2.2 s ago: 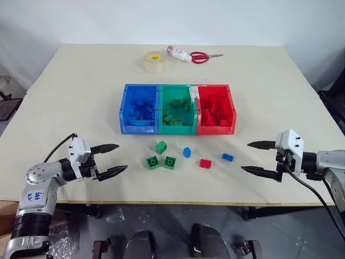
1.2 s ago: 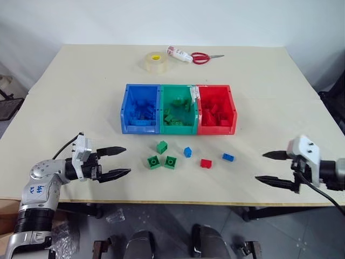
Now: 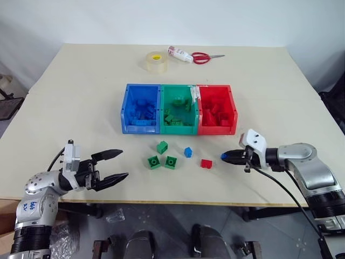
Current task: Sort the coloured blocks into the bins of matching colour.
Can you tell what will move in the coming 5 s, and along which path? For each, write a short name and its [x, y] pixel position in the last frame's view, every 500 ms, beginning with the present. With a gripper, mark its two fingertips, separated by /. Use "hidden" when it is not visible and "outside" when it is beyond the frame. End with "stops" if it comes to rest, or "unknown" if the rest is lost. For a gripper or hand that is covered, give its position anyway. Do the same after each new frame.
flat blue block: [226, 156] [182, 120] [151, 111] [136, 110] stops
red block: [206, 163] [205, 163] [204, 163] [205, 163] [204, 163] [205, 159] [210, 142] [216, 124] [221, 115] stops
left gripper: [123, 151]/[129, 174] [126, 149]/[131, 171] [126, 148]/[132, 170] [128, 146]/[134, 168] [131, 146]/[136, 167] [131, 146]/[137, 167] [132, 146]/[138, 168] [133, 147]/[138, 169] [133, 147]/[138, 170] [132, 148]/[136, 171] [130, 151]/[134, 174]
right gripper: [223, 154]/[221, 159] [180, 117]/[178, 124] [163, 107]/[159, 120] [185, 123]/[180, 141] [221, 150]/[218, 171] [210, 147]/[207, 169] [211, 127]/[207, 145] [212, 106]/[207, 122] [217, 101]/[207, 119] [219, 127]/[212, 148] [207, 142]/[201, 164]

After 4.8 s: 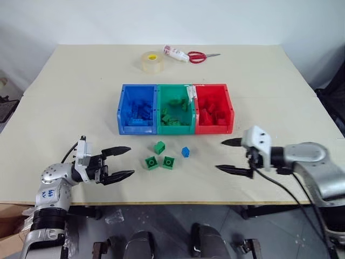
small blue block: [185, 152] [187, 152] [182, 137] [142, 108] [135, 113] [137, 113] [140, 112] [142, 111] stops
square green block: [151, 163] [153, 162] [151, 163] [150, 163] [149, 163] [150, 163] [154, 162] [158, 160] [162, 158] [164, 156] [165, 156]
left gripper: [131, 148]/[135, 171] [128, 154]/[134, 178] [128, 153]/[134, 178] [129, 152]/[135, 176] [129, 153]/[135, 177] [124, 157]/[128, 180] [111, 168]/[116, 190] [128, 165]/[131, 179] [145, 162]/[147, 168] [157, 161]/[158, 164] [159, 155]/[163, 168]
right gripper: [221, 142]/[215, 166] [187, 141]/[181, 161] [182, 132]/[178, 141] [144, 103]/[139, 114] [157, 106]/[150, 131] [205, 145]/[206, 171] [222, 149]/[222, 173] [224, 147]/[222, 172] [226, 146]/[222, 170] stops

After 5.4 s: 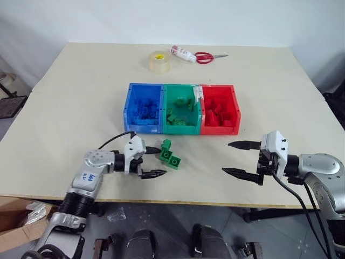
square green block: [165, 155] [165, 158] [159, 154] [171, 117] [176, 110] [179, 108] [181, 108] [180, 108] [181, 108] stops
square green block: [174, 162] [176, 160] [178, 159] [180, 159] [179, 159] [178, 159] [178, 159] [178, 159] [179, 160] [183, 134] [190, 110]
narrow green block: [166, 145] [169, 142] [170, 141] [172, 141] [171, 141] [170, 141] [170, 141] [169, 141] [171, 140] stops
left gripper: [161, 151]/[167, 172] [170, 152]/[174, 166] [165, 148]/[168, 160] [178, 107]/[185, 121] [162, 114]/[172, 133] [131, 144]/[137, 166] [132, 151]/[136, 175] [167, 147]/[169, 171] [183, 153]/[183, 171] [187, 127]/[191, 142] [187, 101]/[196, 115]
right gripper: [227, 145]/[222, 169] [228, 145]/[222, 169] [229, 145]/[222, 169] [229, 145]/[221, 168] [229, 145]/[224, 170] [229, 144]/[228, 170] [227, 143]/[228, 170] [226, 146]/[225, 173] [228, 149]/[225, 175] [230, 146]/[226, 172] [232, 144]/[226, 169]

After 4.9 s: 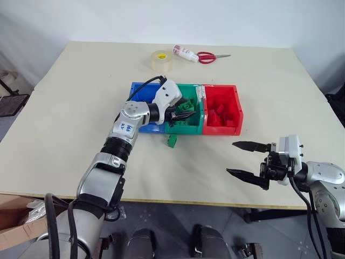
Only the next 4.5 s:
square green block: [187, 107] [189, 112] [190, 113] [189, 113] [189, 113] [192, 113] [193, 113] [193, 113] [191, 113] [190, 113]
narrow green block: [172, 141] [170, 141] [170, 141] [169, 141] [170, 141] [174, 140] [181, 139] [187, 123] [179, 115] [175, 108]
left gripper: [188, 100]/[196, 112] [165, 110]/[171, 131] [124, 136]/[129, 159] [130, 147]/[138, 169] [155, 144]/[166, 161] [168, 140]/[181, 153] [176, 137]/[187, 146] [182, 122]/[191, 128] [162, 127]/[171, 142] [136, 143]/[143, 166]
right gripper: [232, 144]/[226, 169] [232, 140]/[227, 165] [227, 137]/[225, 163] [224, 139]/[224, 164] [226, 142]/[225, 167] [227, 142]/[225, 167] [227, 142]/[224, 168] [227, 142]/[224, 168] [228, 137]/[225, 163] [230, 133]/[226, 158]

